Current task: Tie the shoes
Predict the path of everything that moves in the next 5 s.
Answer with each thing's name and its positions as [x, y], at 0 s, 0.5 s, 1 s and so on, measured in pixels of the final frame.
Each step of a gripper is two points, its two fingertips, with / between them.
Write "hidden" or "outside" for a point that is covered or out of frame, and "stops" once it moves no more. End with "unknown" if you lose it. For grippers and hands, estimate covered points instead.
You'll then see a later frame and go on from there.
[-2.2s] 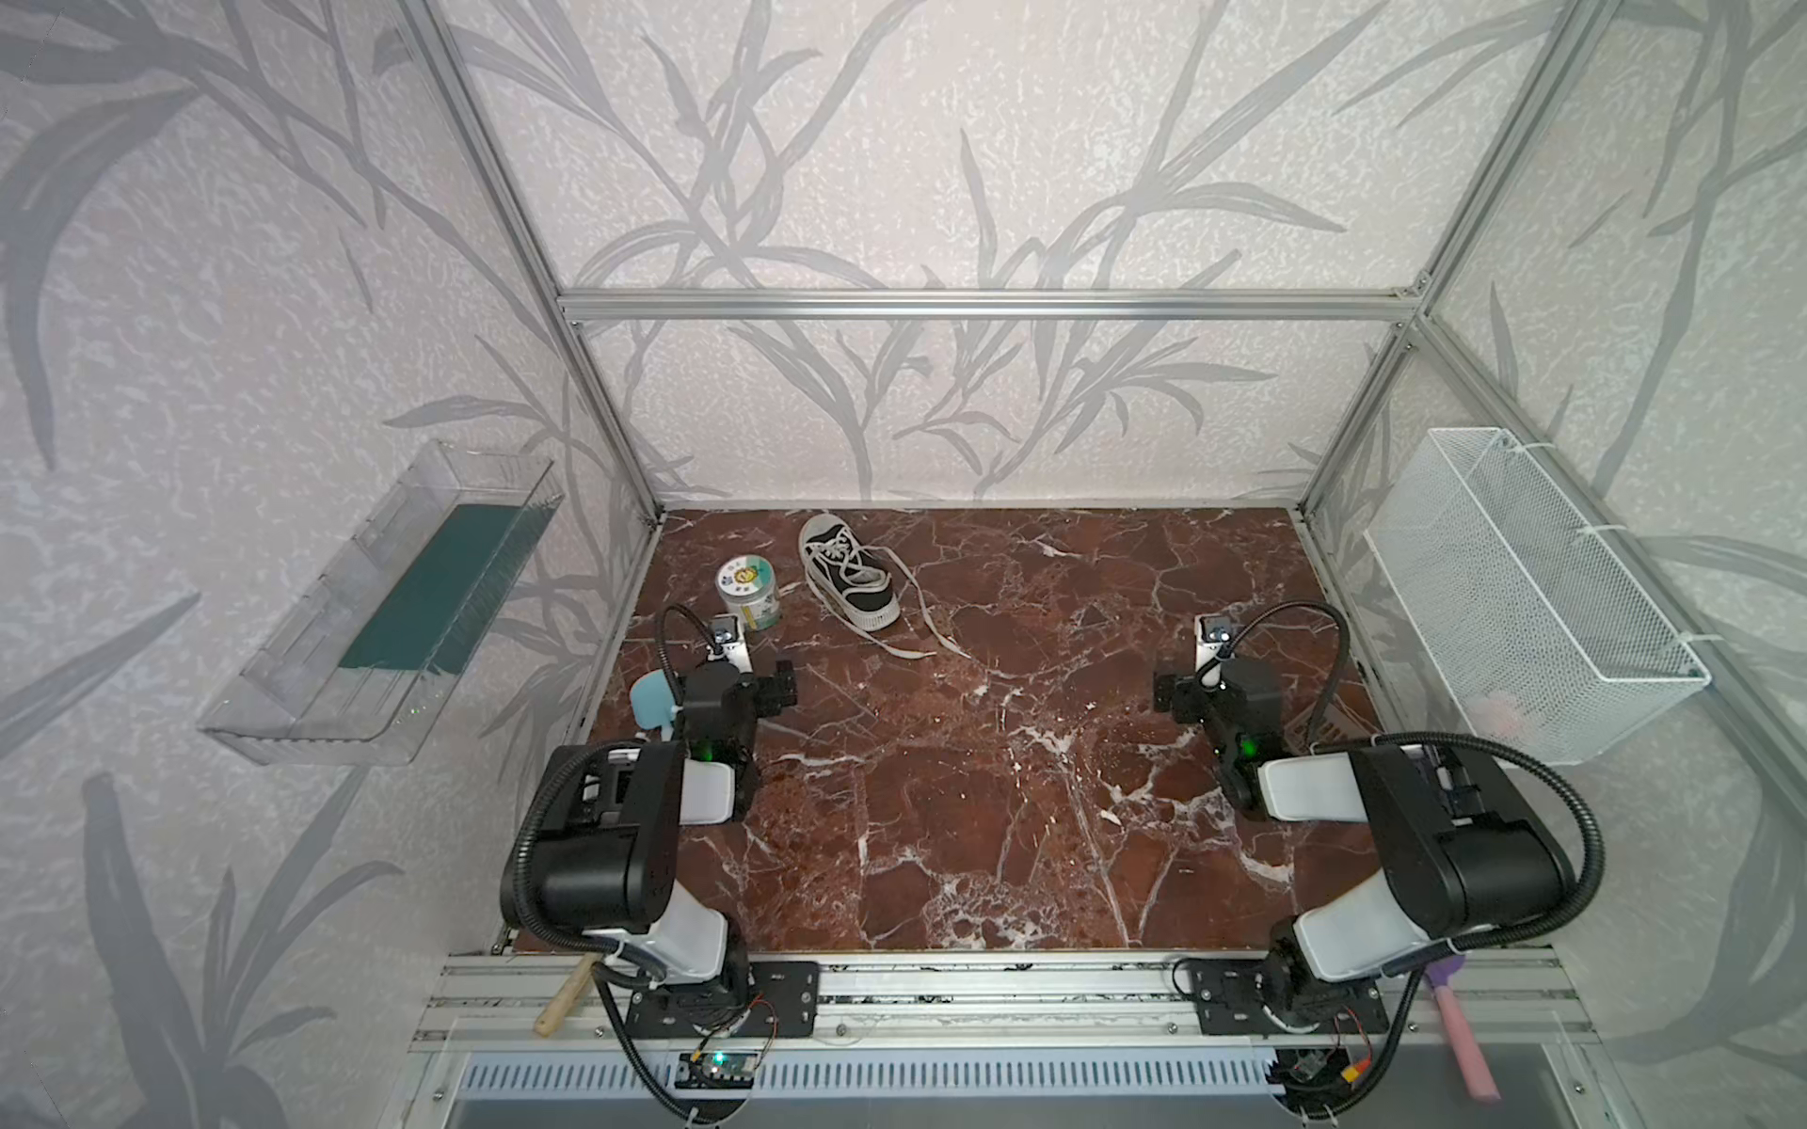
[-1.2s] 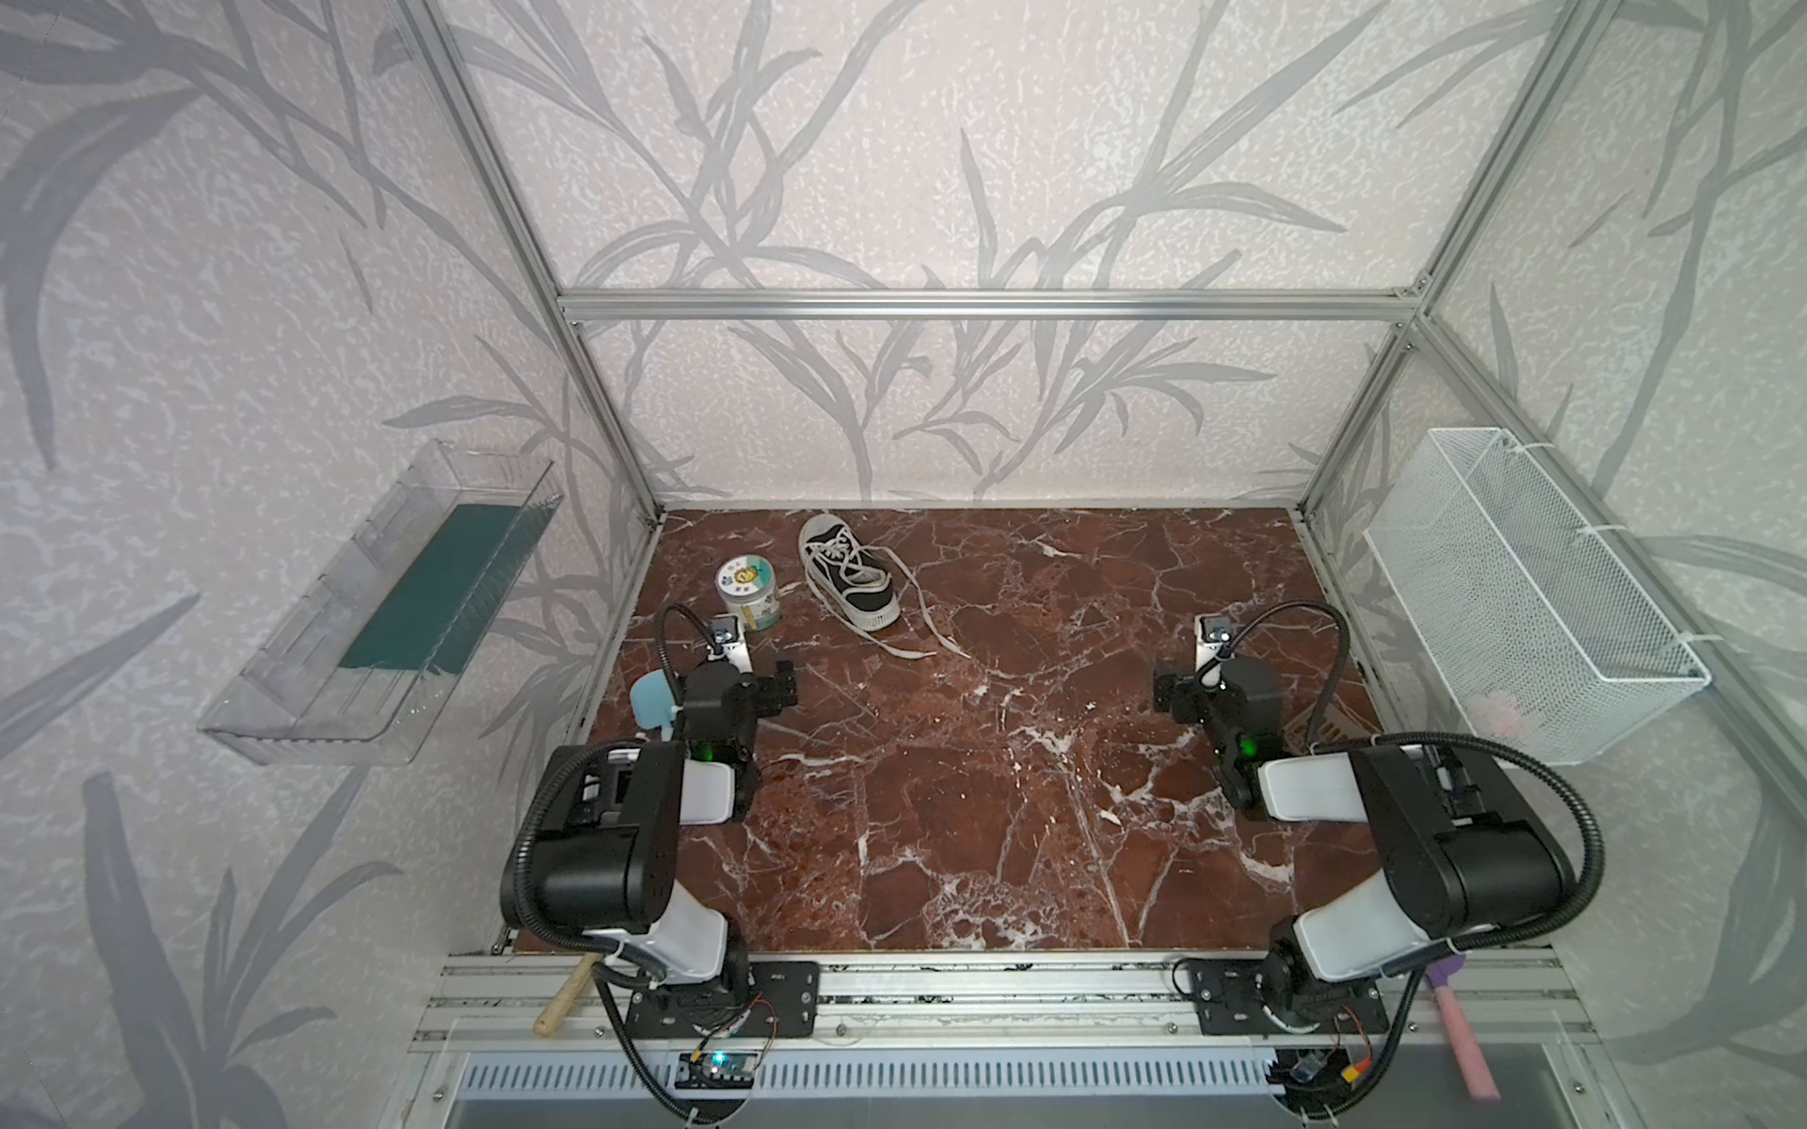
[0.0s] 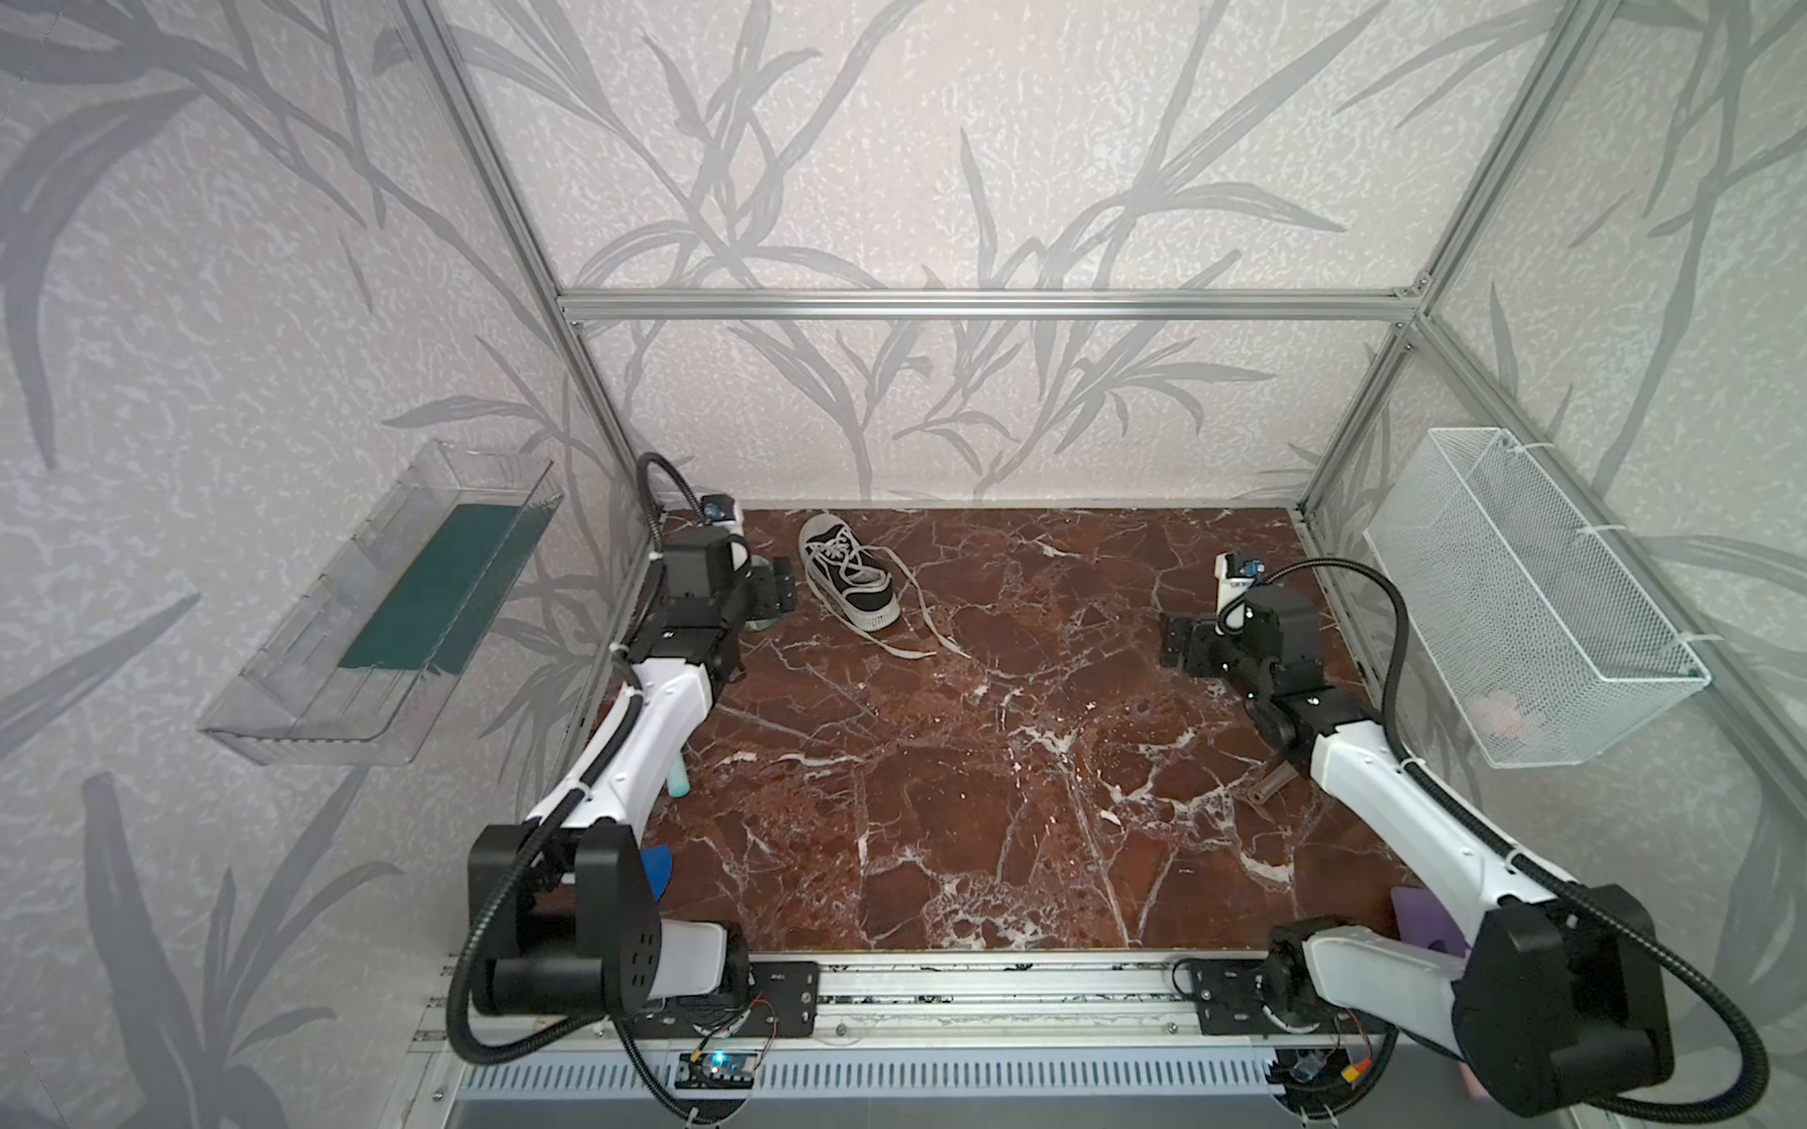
black sneaker with white laces: [847, 570] [847, 570] [847, 570] [883, 615] [919, 660] [940, 714] [940, 728] stops
robot's left gripper: [726, 569]/[789, 564] [847, 579]/[890, 583] [884, 581]/[913, 588] [908, 597]/[910, 598] [950, 671]/[951, 671] [972, 757]/[972, 757] [973, 767]/[973, 767] [959, 742]/[982, 763] [879, 722]/[902, 725] [889, 733]/[897, 733] [904, 727]/[914, 726]
robot's right gripper: [1159, 618]/[1227, 618] [1082, 688]/[1140, 688] [1085, 701]/[1143, 700] [1090, 699]/[1148, 697] [1108, 719]/[1169, 718] [1112, 731]/[1173, 735] [1109, 732]/[1170, 737] [1105, 735]/[1165, 741] stops

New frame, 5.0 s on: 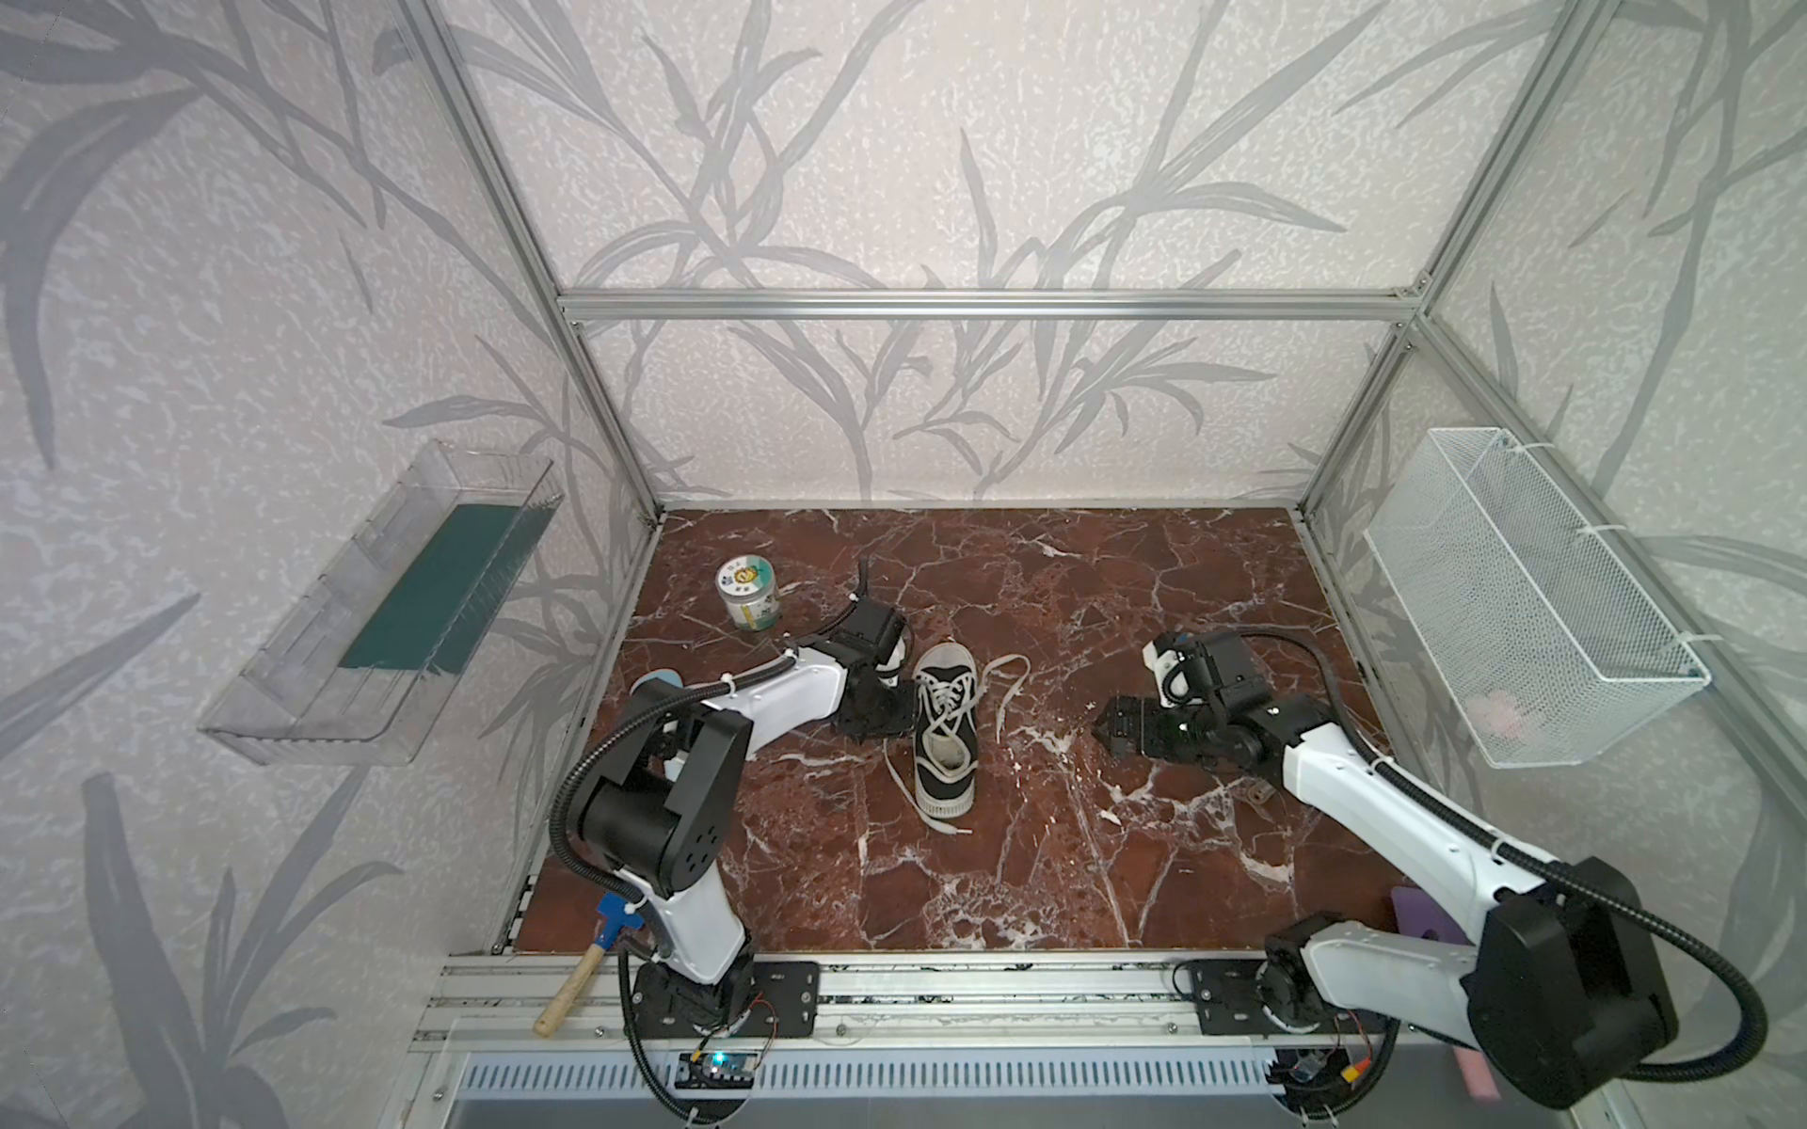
robot's left gripper: [904, 727]/[914, 726] [875, 718]/[890, 718] [849, 741]/[866, 740] [842, 744]/[859, 743] [834, 741]/[851, 740] [822, 737]/[838, 735] [812, 754]/[829, 750] [795, 751]/[812, 745] [790, 751]/[812, 743] [786, 755]/[816, 746] [839, 768]/[865, 764]
robot's right gripper: [1092, 730]/[1151, 738] [1052, 721]/[1103, 717] [1004, 725]/[1033, 719] [992, 722]/[1008, 719] [1006, 715]/[1006, 715] [981, 642]/[982, 642] [859, 638]/[860, 638] [808, 661]/[809, 661] [791, 683]/[825, 687] [803, 679]/[846, 680] [950, 649]/[993, 654]

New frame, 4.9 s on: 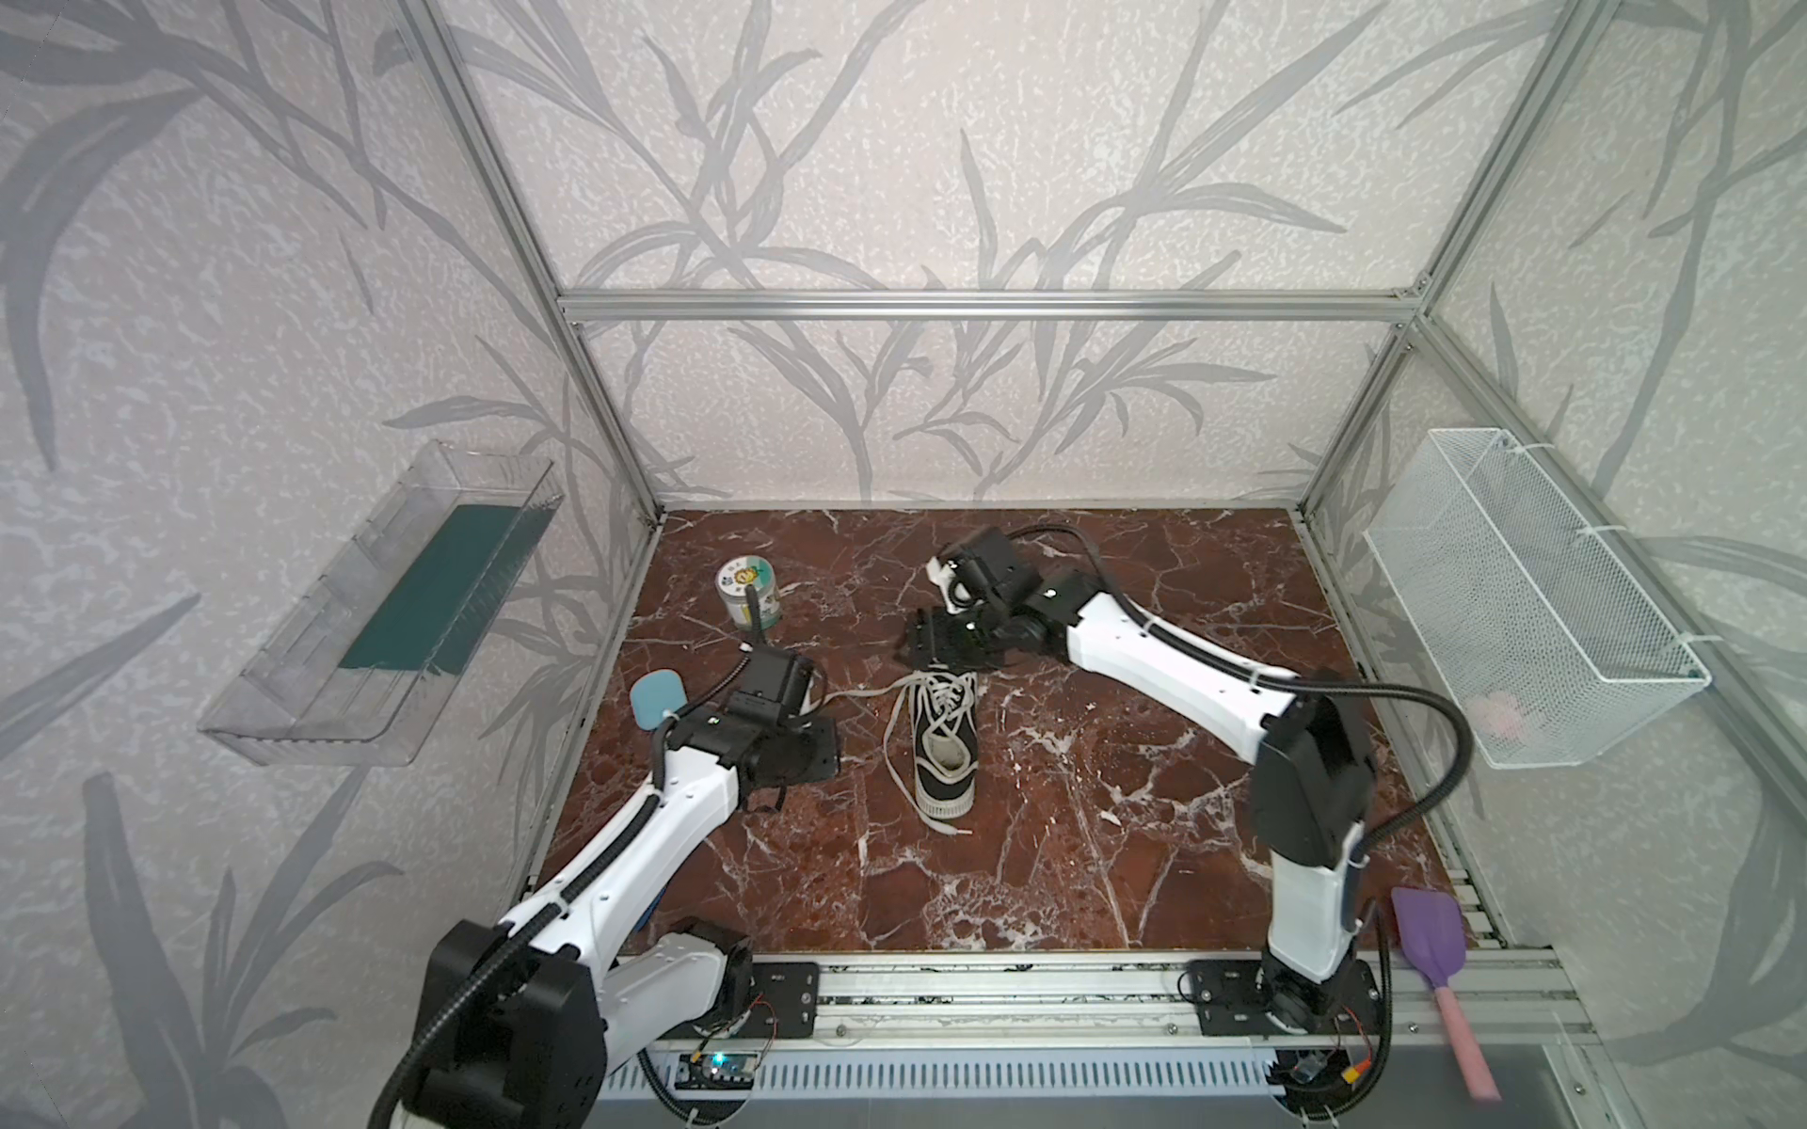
robot's left gripper: [815, 757]/[842, 752] [875, 771]/[900, 769] [884, 766]/[897, 766] [888, 754]/[888, 754] [928, 677]/[928, 677] [1014, 676]/[1014, 676] [1030, 690]/[1062, 693] [1019, 660]/[1052, 662] [890, 674]/[922, 670] [867, 686]/[898, 678] [859, 694]/[890, 686]
robot's right gripper: [892, 654]/[935, 656] [1054, 648]/[1096, 658] [1074, 646]/[1115, 657] [1074, 647]/[1115, 657] [1085, 656]/[1126, 666] [1107, 656]/[1148, 666] [1131, 660]/[1174, 673] [1121, 691]/[1160, 711] [1011, 746]/[1050, 767] [950, 713]/[983, 731] [952, 734]/[974, 746]

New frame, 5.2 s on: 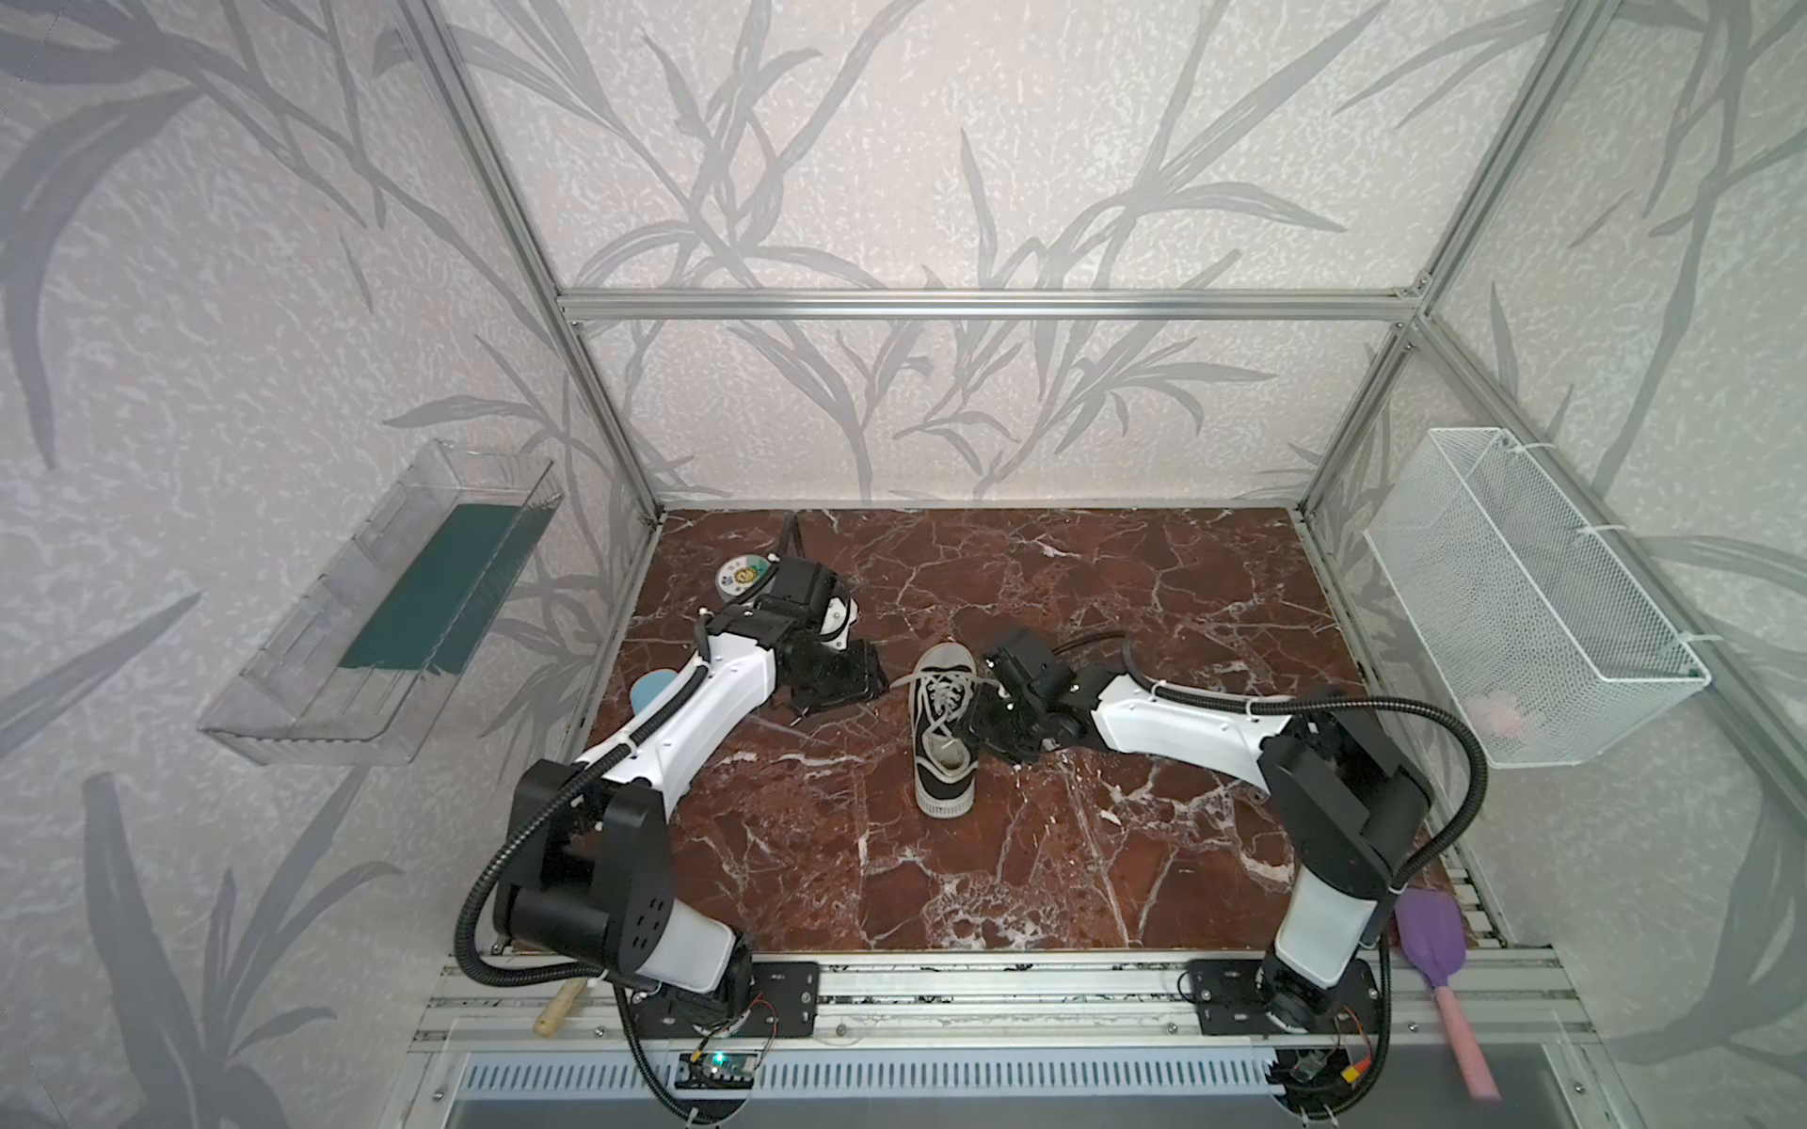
robot's left gripper: [859, 694]/[889, 686] [858, 695]/[889, 687] [861, 687]/[891, 679] [862, 688]/[891, 680] [862, 688]/[891, 681] [866, 689]/[893, 682] [900, 681]/[922, 676] [931, 682]/[948, 679] [934, 680]/[950, 677] [933, 690]/[949, 688] [931, 694]/[945, 692]
robot's right gripper: [954, 732]/[974, 743] [963, 725]/[980, 734] [973, 726]/[977, 729] [976, 717]/[985, 722] [980, 711]/[983, 713] [992, 707]/[993, 707] [992, 680]/[992, 680] [991, 684]/[991, 684] [978, 690]/[978, 690] [967, 691]/[967, 692] [951, 683]/[951, 683]

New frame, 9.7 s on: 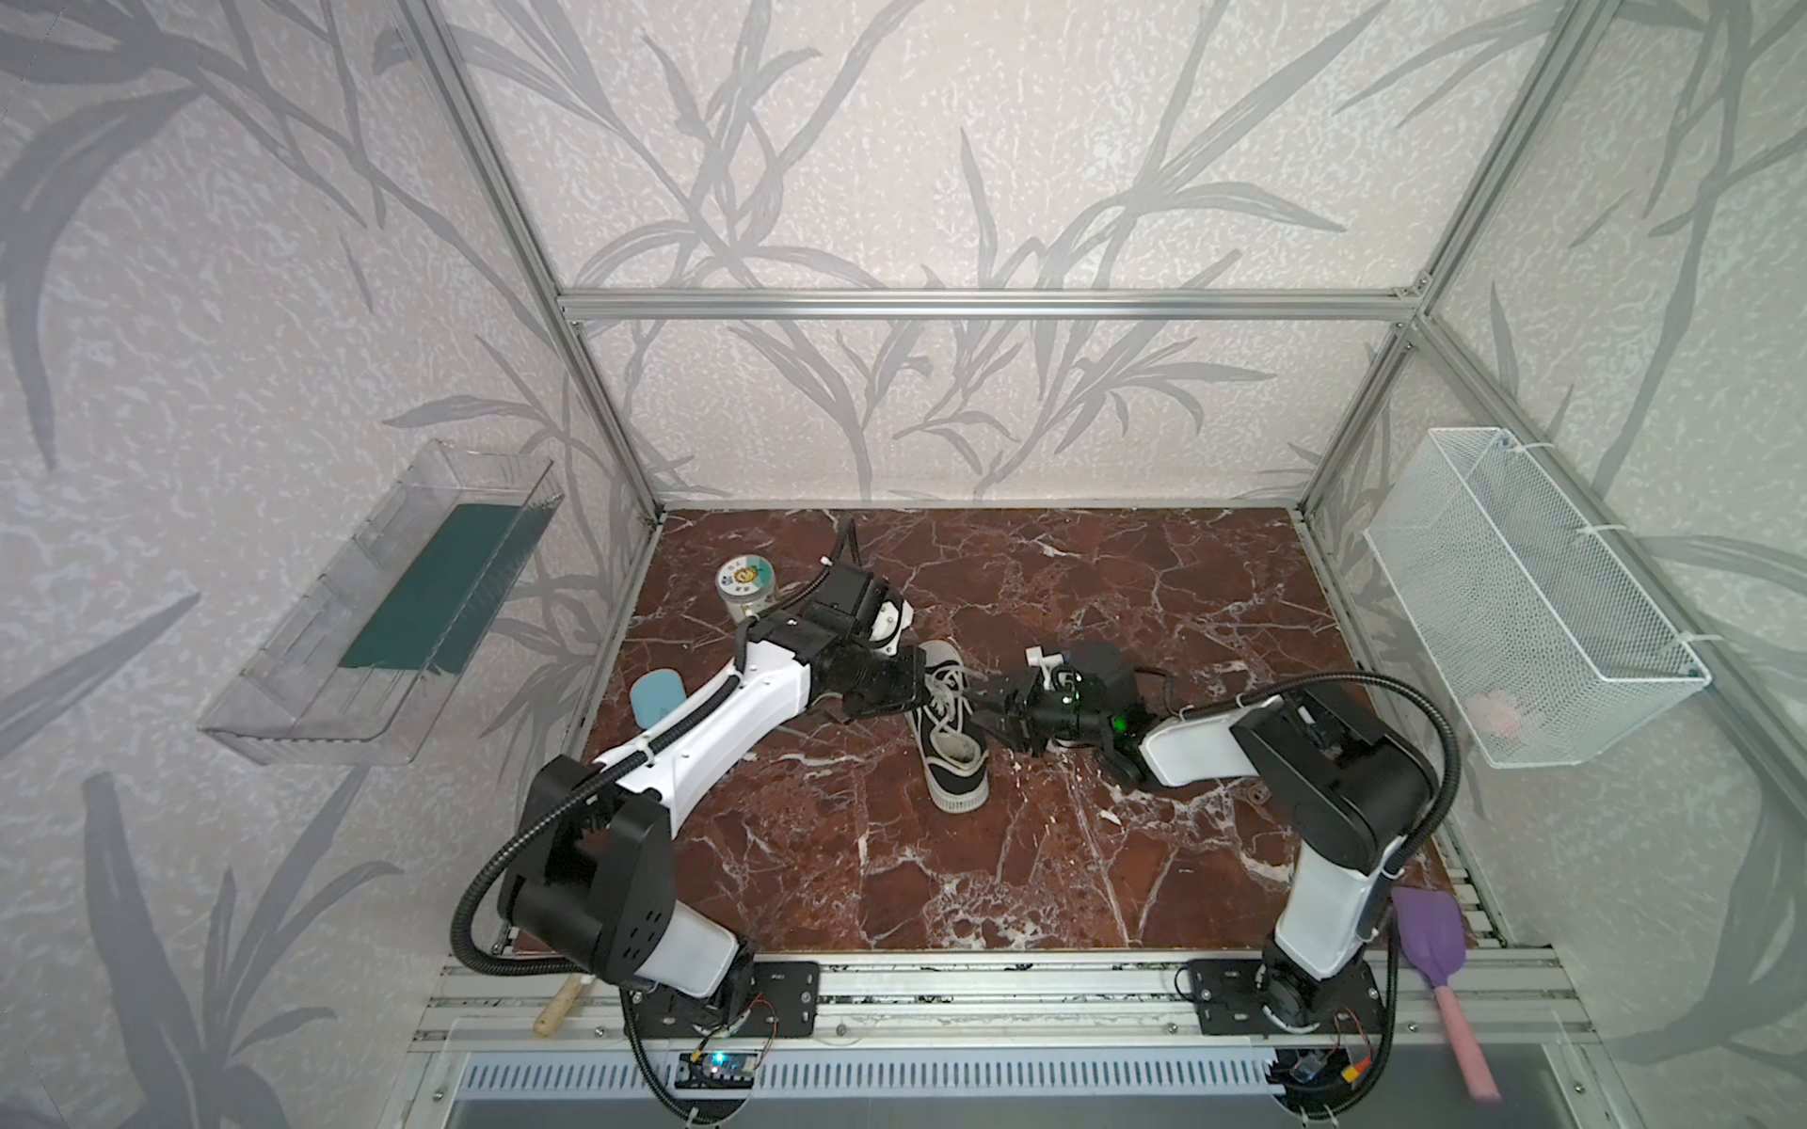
robot's left gripper: [933, 699]/[933, 699] [948, 625]/[948, 625] [957, 603]/[957, 603] [941, 619]/[954, 616] [859, 680]/[887, 667] [871, 688]/[901, 676] [875, 680]/[905, 675] [868, 675]/[892, 681] [878, 676]/[901, 684] [873, 685]/[890, 690] [883, 689]/[883, 689]
robot's right gripper: [965, 694]/[972, 716] [1005, 672]/[1024, 669] [963, 673]/[979, 653] [941, 634]/[941, 634] [963, 642]/[963, 642] [968, 649]/[968, 649] [968, 643]/[969, 643] [967, 638]/[967, 638] [969, 638]/[969, 638] [974, 636]/[974, 635] [996, 640]/[996, 640]

